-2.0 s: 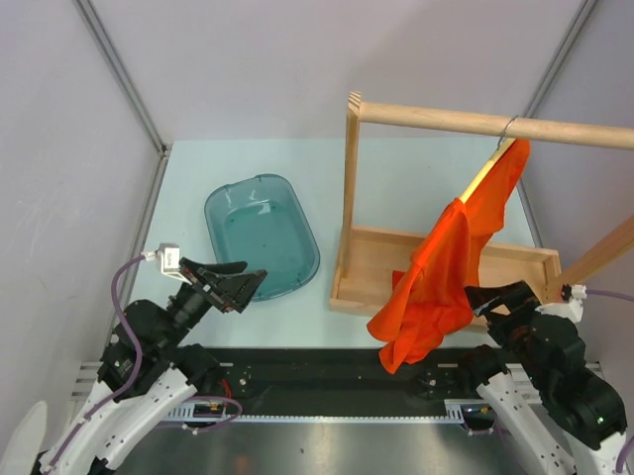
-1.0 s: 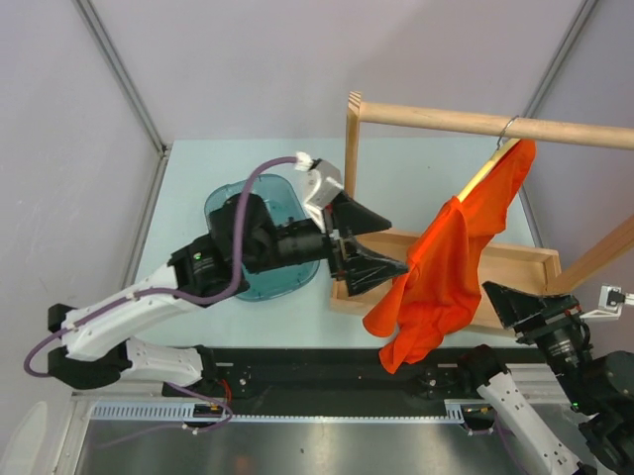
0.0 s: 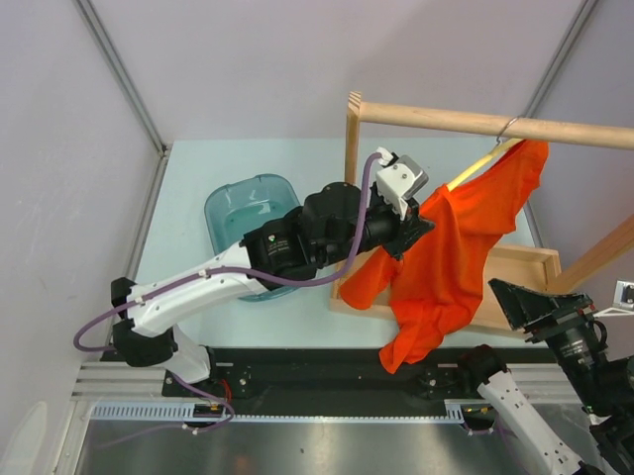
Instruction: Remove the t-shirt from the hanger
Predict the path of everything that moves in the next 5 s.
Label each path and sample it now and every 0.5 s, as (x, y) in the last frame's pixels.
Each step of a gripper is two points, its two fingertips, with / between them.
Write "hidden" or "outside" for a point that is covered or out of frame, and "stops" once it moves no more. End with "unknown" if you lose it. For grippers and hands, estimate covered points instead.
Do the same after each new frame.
orange t-shirt: (449, 255) (425, 239) (380, 262) (371, 299) (382, 314) (395, 314) (401, 312) (404, 310) (401, 308) (390, 304) (376, 304)
yellow hanger: (477, 180) (449, 166) (388, 195) (393, 247) (433, 282) (443, 286) (451, 284) (451, 283) (451, 283) (446, 282) (444, 283)
robot's left gripper: (429, 219)/(433, 223) (396, 210)/(400, 214) (322, 241)/(325, 245) (343, 285)/(345, 288) (377, 311)/(379, 314) (391, 312)/(393, 315) (382, 286)/(397, 310) (346, 281)/(365, 308) (338, 279)/(338, 279) (289, 258)/(289, 258) (265, 255)/(265, 255)
robot's right gripper: (494, 279)/(505, 284) (493, 278)/(507, 283) (446, 262)/(465, 265) (443, 242)/(464, 241) (435, 257)/(456, 253) (445, 260)/(452, 260) (463, 260)/(463, 260) (465, 261)/(465, 261) (474, 266)/(474, 266) stops

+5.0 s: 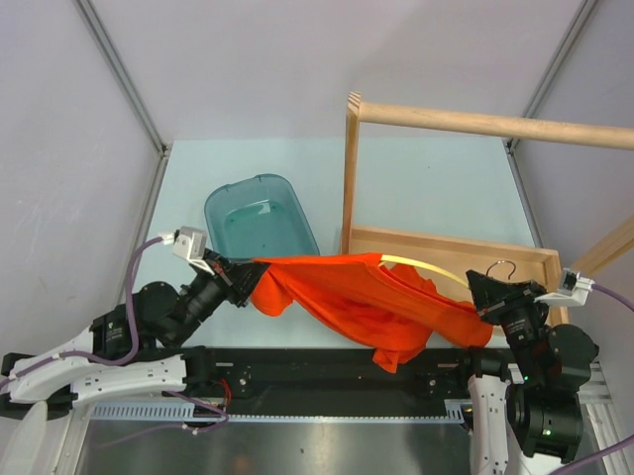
orange t-shirt: (375, 304) (371, 304) (374, 305) (400, 307) (402, 311) (402, 311) (393, 312) (395, 312) (391, 314) (364, 298) (373, 313)
yellow hanger: (444, 283) (445, 284) (450, 284) (454, 273) (453, 280) (457, 281) (447, 270) (440, 265) (430, 259) (443, 274) (446, 278)
robot's left gripper: (264, 256)/(264, 256) (257, 259)/(257, 259) (247, 260)/(247, 260) (307, 251)/(331, 286) (331, 265)/(353, 301) (346, 299)/(346, 299) (307, 273)/(307, 273) (340, 275)/(340, 275) (356, 275)/(356, 275) (291, 247)/(291, 247) (354, 299)/(357, 302)
robot's right gripper: (476, 271)/(476, 271) (478, 276)/(478, 276) (484, 281)/(484, 281) (488, 250)/(488, 250) (481, 254)/(481, 254) (487, 258)/(487, 258) (514, 273)/(514, 273) (482, 254)/(482, 254) (471, 227)/(471, 227) (498, 252)/(498, 252) (510, 264)/(510, 264)

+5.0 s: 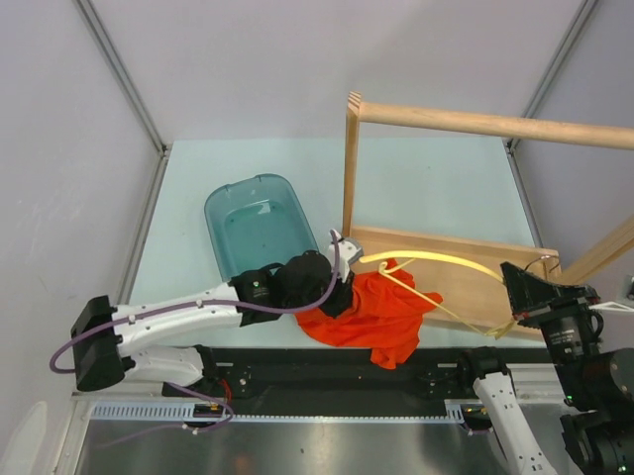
orange t-shirt: (372, 313) (376, 317) (376, 312) (385, 307) (377, 305) (318, 263) (267, 221) (261, 243) stops
yellow hanger: (446, 278) (454, 283) (454, 285) (457, 291) (455, 294) (447, 290) (445, 289) (446, 290) (441, 292) (442, 306) (437, 309)
robot's left gripper: (352, 297)/(355, 300) (358, 312)/(383, 337) (366, 318)/(389, 345) (383, 330)/(388, 337) (375, 321)/(376, 322) (304, 255)/(306, 256) (255, 194)/(256, 194) (234, 219)/(263, 203) (246, 201)/(271, 197) (339, 250)/(352, 285) (379, 270)/(394, 309)
robot's right gripper: (508, 263)/(508, 263) (517, 269)/(517, 269) (518, 269)/(518, 269) (521, 276)/(521, 276) (519, 280)/(519, 280) (506, 275)/(506, 275) (503, 273)/(503, 273) (505, 273)/(505, 273) (493, 271)/(493, 271) (476, 279)/(476, 279) (460, 280)/(460, 280)

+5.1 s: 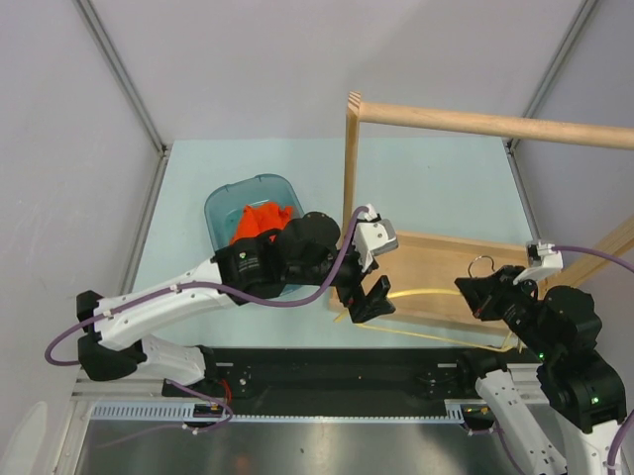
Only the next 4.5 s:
yellow hanger: (436, 309) (431, 300) (401, 241) (373, 175) (376, 175) (364, 179) (356, 185) (358, 185) stops
robot's left gripper: (378, 270)/(394, 309) (382, 300)/(386, 310) (335, 262)/(337, 265) (312, 222)/(315, 224) (321, 220)/(325, 222) (307, 219)/(329, 230) (272, 228)/(301, 253) (241, 263)/(267, 279) (270, 306)/(292, 312) (289, 323)/(306, 326)
robot's right gripper: (460, 279)/(460, 279) (460, 276)/(461, 276) (479, 269)/(509, 281) (502, 275)/(527, 289) (501, 274)/(526, 289) (488, 272)/(513, 287) (444, 265)/(468, 278) (410, 267)/(430, 280) (376, 275)/(396, 285) (350, 295)/(371, 301)

